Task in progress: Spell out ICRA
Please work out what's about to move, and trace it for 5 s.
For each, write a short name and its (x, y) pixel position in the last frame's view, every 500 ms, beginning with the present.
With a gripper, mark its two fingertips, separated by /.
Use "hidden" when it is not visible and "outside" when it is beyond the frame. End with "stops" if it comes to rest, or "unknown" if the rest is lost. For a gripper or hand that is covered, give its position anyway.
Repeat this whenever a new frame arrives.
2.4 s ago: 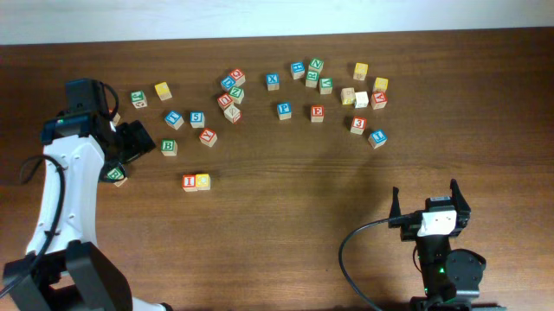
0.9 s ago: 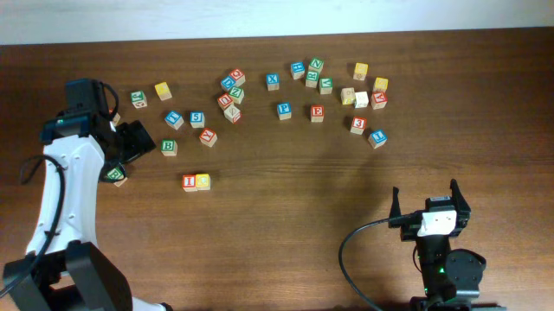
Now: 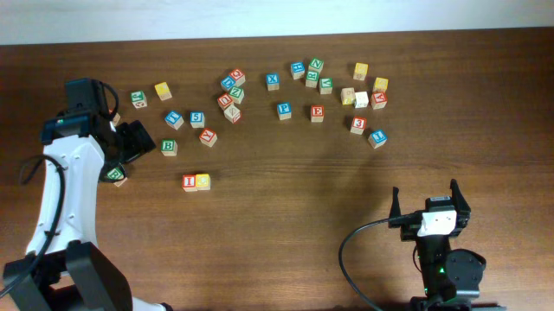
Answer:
robot's right gripper: (396, 188)/(444, 183) (396, 188)/(444, 183) (396, 188)/(444, 183) (396, 188)/(444, 183) (396, 188)/(444, 183) (395, 184)/(441, 182) (412, 173)/(463, 167) (400, 138)/(447, 135) (394, 99)/(436, 110) (386, 91)/(427, 104) (401, 60)/(427, 65)

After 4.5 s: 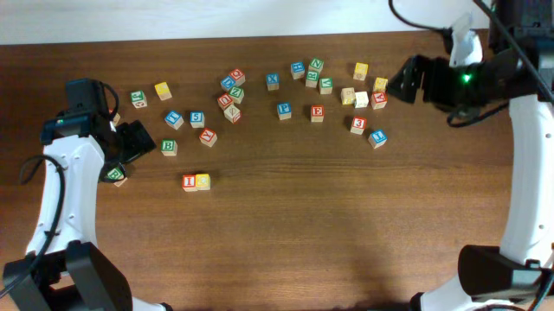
green letter block: (325, 86) (325, 86) (325, 86) (325, 86) (325, 86) (325, 86) (325, 97) stops
robot's right gripper: (386, 91)/(427, 104) (401, 60)/(427, 65) (416, 12)/(416, 12) (343, 28)/(346, 27) (321, 64)/(325, 63) (297, 79)/(320, 71) (291, 94)/(314, 85) (290, 84)/(320, 72) (285, 89)/(313, 77) (284, 86)/(312, 74) (283, 92)/(311, 81)

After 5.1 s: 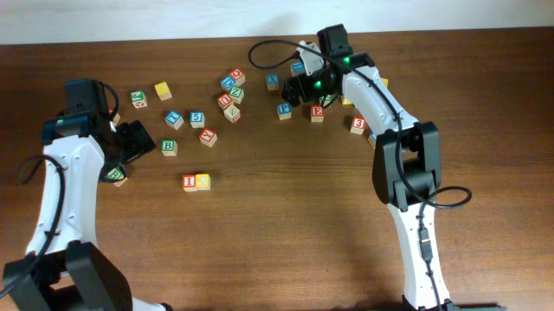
robot's right gripper: (284, 95)/(311, 84) (283, 87)/(310, 74) (284, 97)/(311, 84) (284, 98)/(311, 84) (294, 79)/(325, 65) (304, 82)/(335, 67) (311, 81)/(329, 73) (304, 85)/(335, 70) (304, 81)/(321, 73) (301, 79)/(320, 69) (287, 79)/(306, 68)

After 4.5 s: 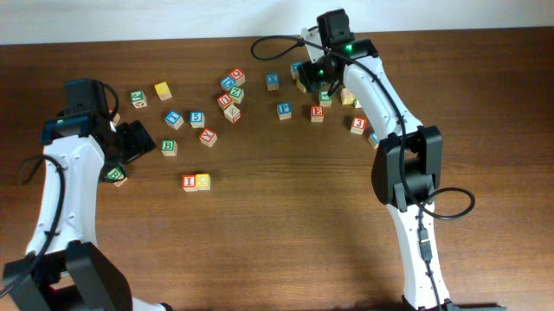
green R block: (304, 83) hidden hidden hidden hidden hidden hidden hidden (311, 121) (288, 160) (275, 177)
robot's right gripper: (301, 79)/(320, 69) (287, 79)/(306, 68) (287, 84)/(306, 73) (291, 88)/(308, 78) (289, 86)/(307, 75) (295, 87)/(307, 79) (299, 81)/(304, 78) (319, 54)/(326, 52) (301, 117)/(307, 116) (279, 168)/(286, 167) (269, 176)/(275, 175)

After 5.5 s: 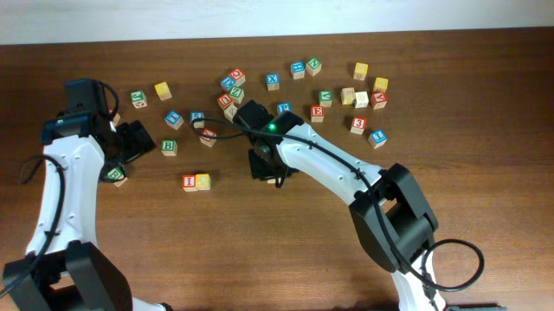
green R block: (273, 175) (269, 169) (270, 173) (269, 174) (267, 175) (267, 175) (265, 175) (263, 175) stops
robot's right gripper: (266, 173)/(275, 172) (262, 166)/(271, 165) (260, 169)/(274, 167) (262, 171)/(270, 170) (251, 170)/(271, 167) (254, 158)/(290, 154) (282, 164)/(308, 164) (280, 172)/(292, 172) (270, 176)/(282, 176) (273, 169)/(283, 169) (273, 170)/(280, 170)

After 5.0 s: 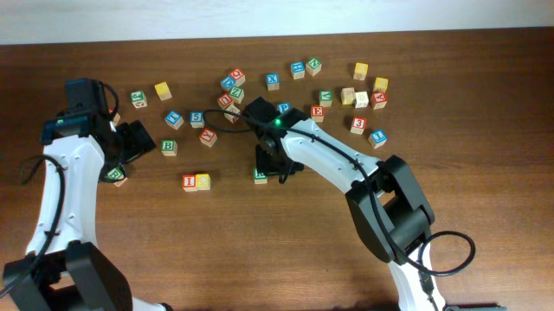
green R block: (261, 175) (260, 175) (260, 175) (259, 175) (255, 177) (242, 180) (234, 181) stops
robot's right gripper: (273, 170)/(280, 170) (269, 170)/(283, 170) (271, 170)/(280, 170) (268, 170)/(283, 170) (265, 175)/(278, 174) (251, 181)/(264, 180) (242, 185)/(255, 183) (242, 185)/(255, 183) (243, 184)/(256, 183) (239, 174)/(252, 173) (241, 173)/(254, 172)

